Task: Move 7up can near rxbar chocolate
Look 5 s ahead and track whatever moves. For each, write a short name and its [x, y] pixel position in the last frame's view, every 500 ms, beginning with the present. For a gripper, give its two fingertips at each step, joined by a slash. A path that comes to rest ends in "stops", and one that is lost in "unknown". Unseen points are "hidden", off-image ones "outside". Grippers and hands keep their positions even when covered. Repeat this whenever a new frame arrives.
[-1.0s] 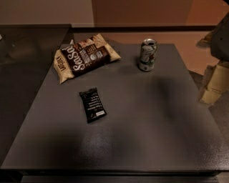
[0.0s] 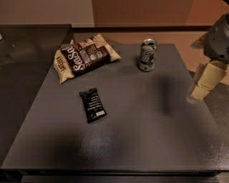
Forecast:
silver and green 7up can: [148, 55] [148, 55] [148, 55] [148, 55] [148, 55] [148, 55] [148, 55] [148, 55] [147, 55] [145, 55] [141, 56]
robot gripper: [191, 100]/[193, 46] [179, 95]/[185, 46] [166, 87]/[176, 43] [155, 79]/[171, 41] [147, 73]/[168, 40] [143, 68]/[165, 40] [139, 64]/[161, 40] [139, 60]/[155, 43] [142, 56]/[148, 46] [141, 56]/[146, 46] [138, 59]/[142, 48]

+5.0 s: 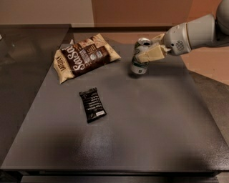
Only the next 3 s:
silver and green 7up can: [141, 56] [134, 64] [128, 72] [122, 80] [116, 84] [115, 86] [114, 86]
robot gripper: [138, 59]/[142, 48] [132, 67]/[135, 55] [127, 76]/[129, 62] [122, 84]/[122, 69] [116, 89]/[116, 73] [114, 90]/[115, 75] [113, 91]/[114, 75]

